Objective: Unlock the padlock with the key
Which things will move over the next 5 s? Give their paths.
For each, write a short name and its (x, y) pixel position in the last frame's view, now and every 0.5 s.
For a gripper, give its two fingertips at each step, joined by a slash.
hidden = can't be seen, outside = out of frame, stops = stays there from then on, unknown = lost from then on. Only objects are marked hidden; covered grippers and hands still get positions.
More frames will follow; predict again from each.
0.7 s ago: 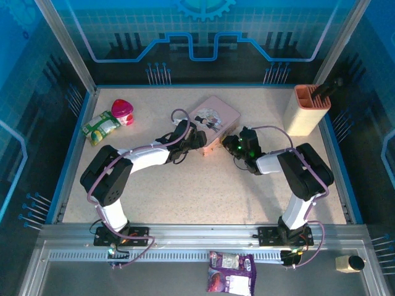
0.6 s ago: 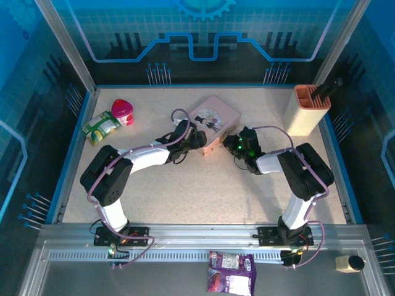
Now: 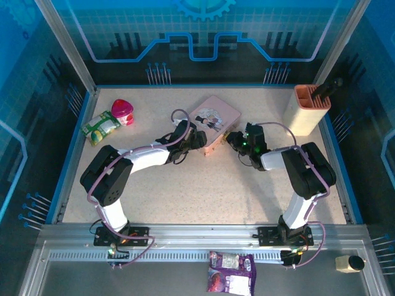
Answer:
small brass padlock with key: (227, 136) (232, 143) (232, 143) (237, 145) (248, 153) (253, 158) stops
robot's left gripper: (186, 140)/(201, 137) (186, 140)/(201, 137) (187, 140)/(201, 137) (179, 144)/(196, 142) (145, 154)/(163, 153) (138, 158)/(157, 156) (139, 158)/(158, 156) (139, 157)/(158, 156) (124, 157)/(145, 149) (114, 149)/(137, 143) (127, 145)/(150, 146)
robot's right gripper: (228, 137)/(229, 137) (230, 138)/(231, 139) (231, 142)/(232, 142) (233, 141)/(234, 142) (249, 157)/(250, 157) (252, 161)/(253, 161) (251, 160)/(252, 161) (253, 154)/(263, 157) (261, 138)/(282, 142) (262, 150)/(284, 150) (258, 147)/(280, 143)

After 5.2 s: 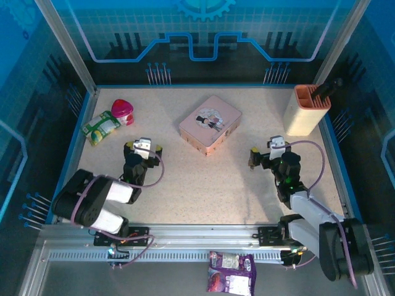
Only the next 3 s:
robot's left gripper: (134, 142)/(156, 146) (127, 135)/(148, 135) stops
robot's right gripper: (255, 147)/(277, 143) (251, 147)/(271, 141) (254, 137)/(275, 134) (258, 136)/(280, 135) stops

